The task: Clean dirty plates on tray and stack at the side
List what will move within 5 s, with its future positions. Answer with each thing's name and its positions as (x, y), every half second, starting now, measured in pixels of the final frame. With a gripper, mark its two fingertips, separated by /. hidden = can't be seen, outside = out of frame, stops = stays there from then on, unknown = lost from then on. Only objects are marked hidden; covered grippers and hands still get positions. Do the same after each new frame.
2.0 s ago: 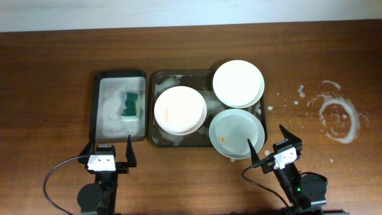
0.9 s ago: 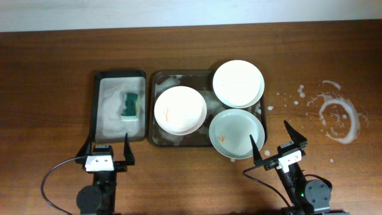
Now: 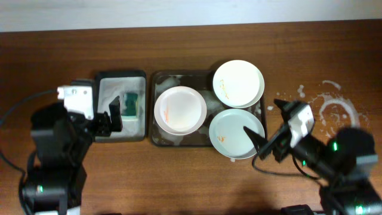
green and yellow sponge: (130, 106) (130, 106) (130, 106) (130, 106) (130, 106) (130, 106) (130, 106) (129, 106) (124, 91) (124, 91) (138, 94)
robot's left gripper: (77, 96)/(115, 98) (94, 87)/(126, 88) (99, 88)/(125, 89) (103, 91)/(128, 91) (105, 93)/(130, 92) (106, 93)/(130, 91) (119, 100)/(136, 99) (131, 106)/(131, 106) (127, 92)/(127, 92) (125, 91)/(125, 91) (147, 92)/(147, 92)
robot's right gripper: (246, 128)/(275, 102) (215, 92)/(236, 84) (194, 101)/(214, 100) (200, 106)/(209, 106) (199, 105)/(206, 105) (201, 107)/(201, 107) stops

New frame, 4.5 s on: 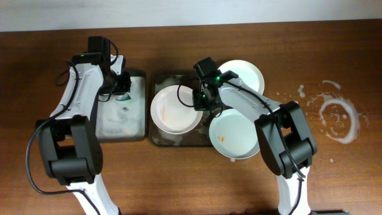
green and yellow sponge: (124, 91) (138, 94) (152, 96) (172, 101) (165, 105) (178, 108) (161, 99) (171, 113) (155, 104) (164, 103) (160, 95)
robot's left gripper: (125, 91)/(125, 91) (147, 92)/(147, 92) (167, 106)/(167, 106) (173, 105)/(173, 105) (166, 99)/(166, 99) (181, 118)/(181, 118) (160, 97)/(160, 97) (173, 114)/(173, 114) (155, 106)/(155, 106) (165, 105)/(165, 105) (163, 95)/(163, 95)
robot's right gripper: (200, 106)/(201, 105) (200, 105)/(201, 105) (200, 105)/(201, 105) (200, 104)/(201, 104) (199, 105)/(200, 105) (199, 105)/(199, 105) (199, 104)/(200, 104) (198, 105)/(199, 105) (198, 105)/(198, 105) (198, 106)/(199, 106) (195, 98)/(207, 98)

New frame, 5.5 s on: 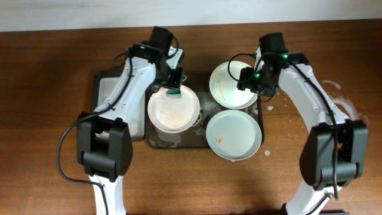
green and yellow sponge: (175, 87) (160, 70) (155, 71) (152, 71) (153, 76) stops
pale pink plate: (174, 108) (174, 108) (171, 111) (191, 87) (223, 67) (227, 67) (220, 71) (227, 80) (251, 78) (313, 74) (343, 105)
robot's left gripper: (176, 84)/(176, 84) (166, 70)/(166, 70) (152, 68)/(152, 68) (152, 68)/(152, 68) (154, 72)/(154, 72) stops
robot's right gripper: (239, 85)/(255, 89) (211, 91)/(224, 92) (190, 110)/(197, 110) (213, 90)/(214, 90) (247, 76)/(247, 76) (246, 81)/(246, 81) (240, 83)/(240, 83) (234, 91)/(234, 91) (283, 84)/(283, 84) (339, 91)/(339, 91) (368, 123)/(368, 123)

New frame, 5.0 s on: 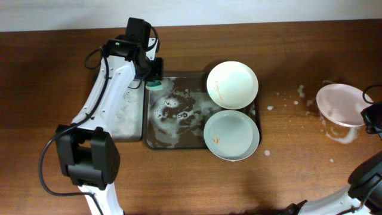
green and yellow sponge: (155, 78) (155, 78) (155, 78) (155, 78) (155, 79) (156, 84) (162, 96) (173, 113) (169, 111) (177, 106) (168, 116)
pale blue-green plate: (232, 135) (232, 135) (232, 135) (230, 135) (217, 131) (197, 121) (184, 115) (184, 116) (183, 116) stops
robot's left gripper: (155, 74)/(155, 74) (156, 75)/(156, 75) (156, 75)/(156, 75) (156, 75)/(156, 75) (156, 75)/(156, 75) (155, 79)/(155, 79) (167, 99)/(167, 99) (173, 113)/(173, 113) (170, 111)/(170, 111) (177, 102)/(177, 102) (170, 116)/(170, 116)
robot's right gripper: (368, 123)/(368, 123) (355, 114)/(362, 126) (271, 106)/(283, 113) (253, 135)/(260, 138) (244, 137)/(245, 137) (213, 114)/(213, 114) (208, 119)/(208, 120) stops

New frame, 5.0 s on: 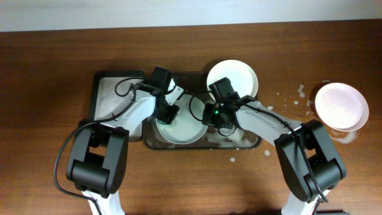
green and yellow sponge: (168, 116) (171, 111) (183, 130) (171, 109) (176, 121) (179, 125) (180, 124) (175, 118) (171, 113) (166, 108) (176, 119)
robot's left gripper: (170, 116)/(170, 116) (172, 110)/(172, 110) (185, 133)/(185, 133) (175, 108)/(175, 108) (179, 124)/(179, 124) (166, 97)/(166, 97) (181, 123)/(181, 123) (173, 103)/(173, 103) (182, 113)/(182, 113) (165, 105)/(165, 105) (181, 119)/(181, 119)

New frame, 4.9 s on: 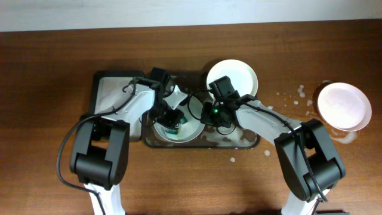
green and yellow sponge: (177, 126) (174, 90) (174, 82) stops
pale blue-green plate: (179, 118) (221, 95) (236, 94) (236, 107) (252, 103) (240, 101) (240, 100) (259, 98) (310, 99) (337, 102) (343, 105)
robot's left gripper: (179, 127)/(179, 127) (175, 83)/(175, 83) stops
robot's right gripper: (204, 119)/(204, 119) (241, 102)/(242, 102) (263, 100)/(263, 100) (251, 106)/(251, 106) (263, 102)/(263, 102) (252, 101)/(252, 101) (248, 101)/(248, 101) (251, 109)/(251, 109) (334, 106)/(334, 107) (378, 129)/(378, 129) (358, 110)/(369, 128)

